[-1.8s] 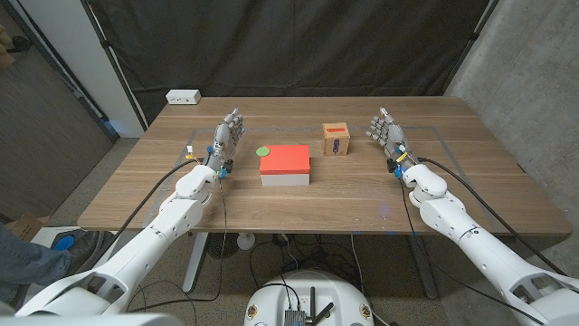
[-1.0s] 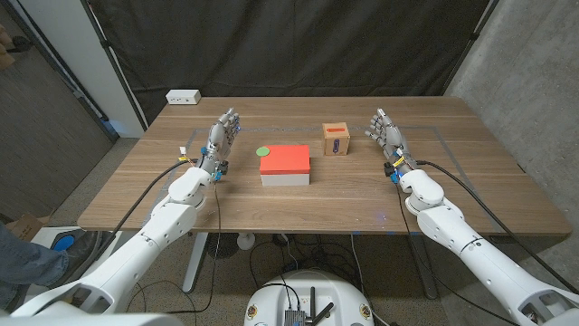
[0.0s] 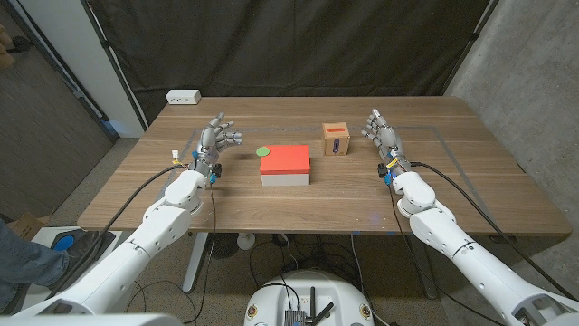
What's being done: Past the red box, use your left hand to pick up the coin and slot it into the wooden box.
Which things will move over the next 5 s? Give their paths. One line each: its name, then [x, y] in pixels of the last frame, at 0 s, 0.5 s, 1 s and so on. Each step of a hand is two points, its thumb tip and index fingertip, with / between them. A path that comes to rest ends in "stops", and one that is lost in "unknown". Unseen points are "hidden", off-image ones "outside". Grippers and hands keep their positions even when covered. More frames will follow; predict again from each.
left robot hand: [222, 114]/[233, 123] [224, 117]/[231, 127] [228, 123]/[230, 131] [230, 133]/[231, 137] [232, 142]/[234, 144] [233, 148]/[236, 150] [236, 149]/[238, 153] [242, 148]/[245, 153] [245, 149]/[249, 155] [249, 150]/[252, 156] [254, 150]/[257, 156]
right robot hand: [374, 110]/[370, 116] [372, 110]/[368, 116] [371, 111]/[367, 118] [371, 115]/[368, 121] [372, 119]/[370, 125] [375, 120]/[372, 126] [379, 120]/[374, 127] [382, 120]/[375, 127] [384, 122]/[376, 128] [384, 124]/[377, 131] [387, 126]/[379, 133]

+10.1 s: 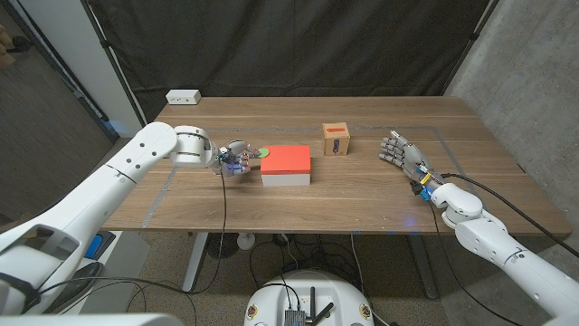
green coin: [262, 152] [263, 151] [263, 149] [261, 138] [261, 127] [264, 115] [271, 104] [288, 97] [302, 97] [312, 98] [319, 102]
left robot hand: [261, 153]/[261, 156] [261, 152]/[260, 154] [261, 150]/[260, 152] [259, 139]/[257, 141] [258, 128]/[256, 129] [261, 117]/[258, 116] [267, 104]/[265, 103] [284, 96]/[283, 93] [298, 95]/[297, 92] [309, 96]/[308, 93] [318, 98]/[315, 95]
right robot hand: [393, 131]/[384, 139] [395, 132]/[387, 139] [398, 133]/[390, 139] [399, 130]/[392, 136] [400, 127]/[392, 133] [401, 125]/[393, 130] [403, 124]/[394, 128] [407, 126]/[396, 128] [408, 128]/[397, 131] stops

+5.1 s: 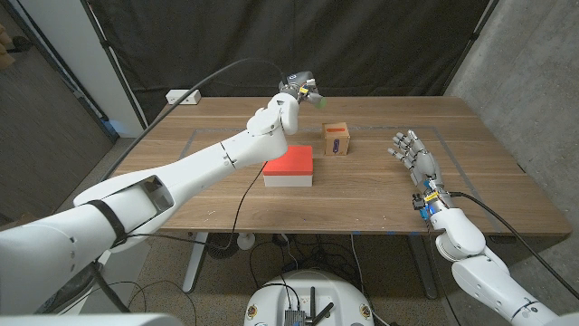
green coin: [320, 103] [327, 107] [332, 112] [334, 116] [334, 120] [335, 122] [336, 124] [336, 125] stops
left robot hand: [320, 99]/[317, 95] [327, 102]/[324, 99] [334, 108]/[330, 104] [336, 111]/[332, 109] [336, 116]/[332, 112] [336, 118]/[333, 115] [337, 120]/[334, 118] [337, 121]/[334, 119] [339, 123]/[335, 120] stops

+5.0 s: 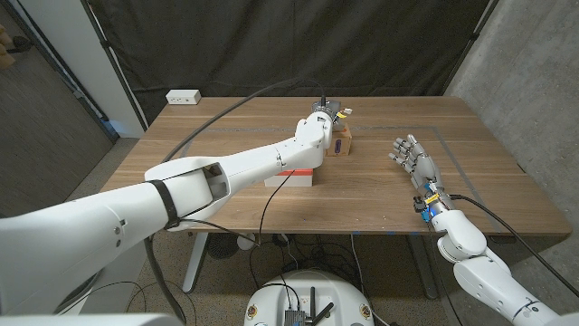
left robot hand: [340, 127]/[337, 123] [341, 128]/[337, 121] [341, 127]/[336, 119] [341, 125]/[334, 116] [338, 121]/[332, 110] [330, 118]/[325, 105] [320, 118]/[314, 105] [307, 122]/[299, 108] [296, 124]/[286, 110] [286, 120]/[275, 110] [273, 120]/[265, 113]
right robot hand: [410, 136]/[398, 139] [408, 135]/[397, 139] [407, 135]/[395, 139] [407, 134]/[396, 137] [407, 133]/[396, 137] [404, 132]/[394, 136] [398, 130]/[388, 134] [388, 128]/[379, 131] [378, 125]/[371, 127] stops

